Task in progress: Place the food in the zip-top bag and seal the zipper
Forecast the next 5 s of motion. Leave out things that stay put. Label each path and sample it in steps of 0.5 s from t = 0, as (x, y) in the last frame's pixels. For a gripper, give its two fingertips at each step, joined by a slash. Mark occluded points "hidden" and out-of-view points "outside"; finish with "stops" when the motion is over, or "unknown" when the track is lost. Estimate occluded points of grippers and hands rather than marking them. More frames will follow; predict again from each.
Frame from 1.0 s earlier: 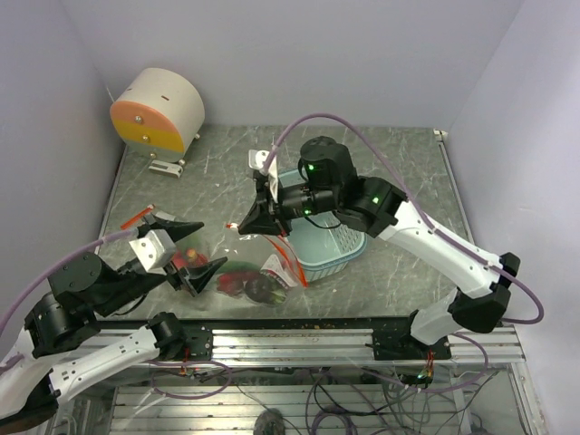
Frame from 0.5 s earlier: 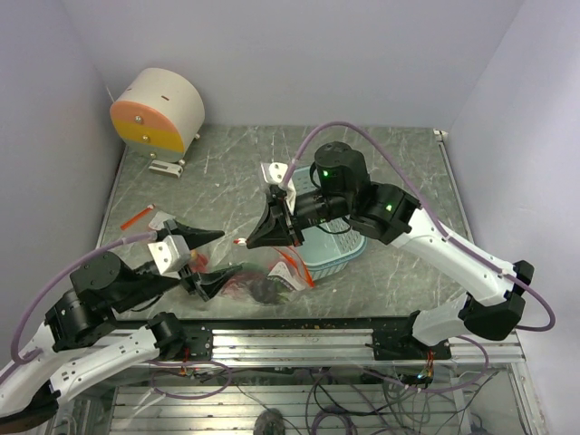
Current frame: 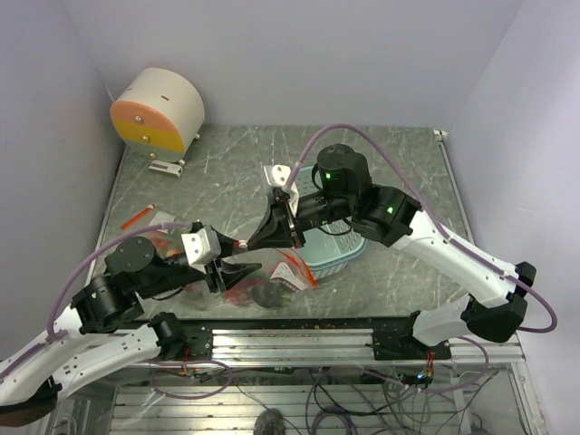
clear zip-top bag of vegetables with orange zipper: (266, 276) (258, 279) (252, 276) (254, 279) (252, 279) (250, 280) (242, 280) (223, 281) (203, 269) (205, 266) (218, 263)
robot's left gripper: (256, 248)/(262, 265) (256, 257)/(256, 257) (251, 254)/(251, 254) (253, 254)/(253, 254) (251, 254)/(251, 254) (250, 254)/(250, 254) (243, 253)/(243, 253) (209, 247)/(209, 247) (168, 236)/(168, 236) (160, 230)/(160, 230) (168, 217)/(168, 217)
robot's right gripper: (248, 246)/(247, 245) (249, 248)/(247, 238) (249, 255)/(245, 235) (240, 245)/(237, 230) (239, 242)/(238, 232) (239, 245)/(237, 239) (242, 242)/(242, 240) (248, 244)/(247, 242) (251, 244)/(250, 242) (257, 239)/(257, 238) (257, 230)/(270, 205)

